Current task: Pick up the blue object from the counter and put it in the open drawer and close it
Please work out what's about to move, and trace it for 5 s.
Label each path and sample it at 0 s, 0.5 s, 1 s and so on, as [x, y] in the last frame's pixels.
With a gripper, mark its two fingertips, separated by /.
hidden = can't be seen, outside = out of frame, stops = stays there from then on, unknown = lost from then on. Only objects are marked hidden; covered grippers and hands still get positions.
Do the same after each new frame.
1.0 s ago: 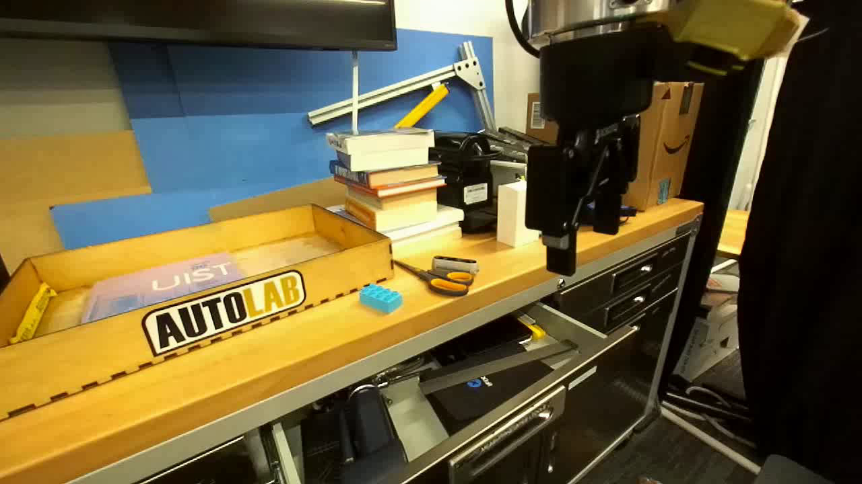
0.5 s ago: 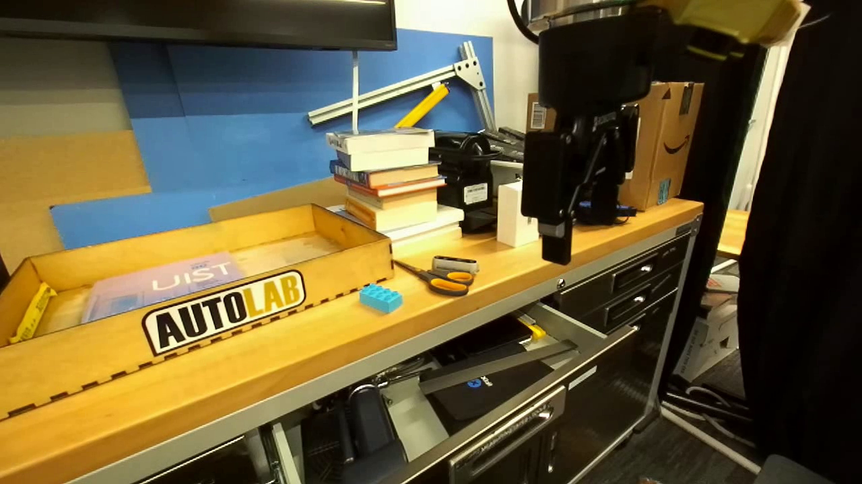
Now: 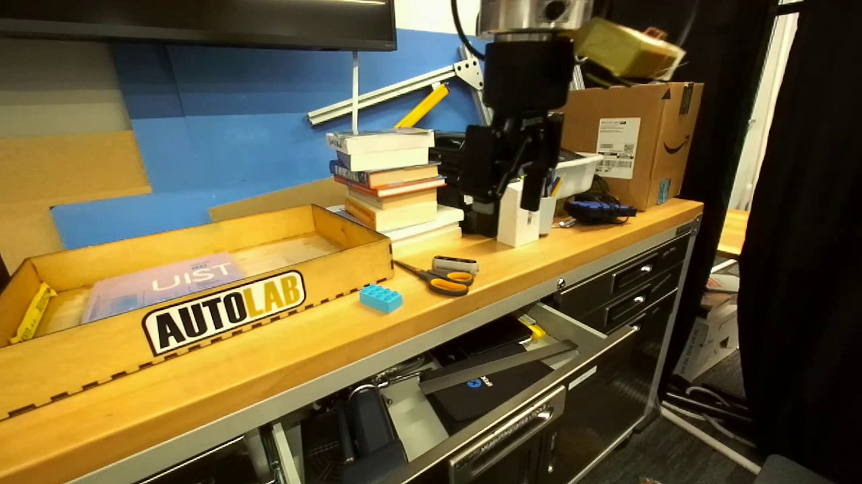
blue toy brick: [380, 298] [380, 298] [380, 298] [381, 290] [381, 291] [406, 304] [453, 341] [493, 364] [510, 367] stops
gripper: [526, 209]/[487, 233] [425, 255]/[389, 273] [389, 288]/[354, 314] [393, 282]/[357, 310] [388, 292]/[370, 305] [406, 302]/[393, 310] [459, 344]/[446, 354] [499, 348]/[473, 362] [540, 369]/[489, 394] [577, 413]/[526, 439] [566, 407]/[514, 429]

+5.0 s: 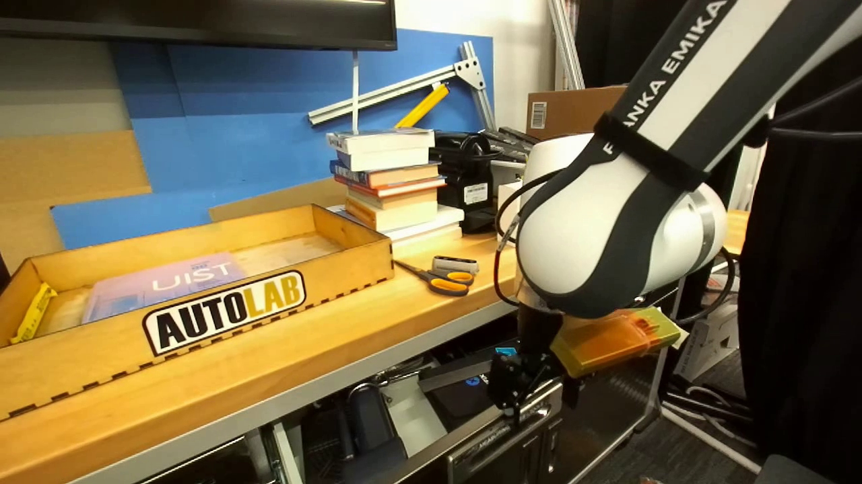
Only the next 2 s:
blue toy brick: [508, 363] [481, 347] hidden hidden hidden
black drawer with metal handle: [443, 406] [427, 401] [416, 395] stops
gripper: [566, 407]/[514, 429] [547, 364]/[497, 379] [521, 344]/[474, 352] [515, 326]/[468, 334] [519, 297]/[467, 310]

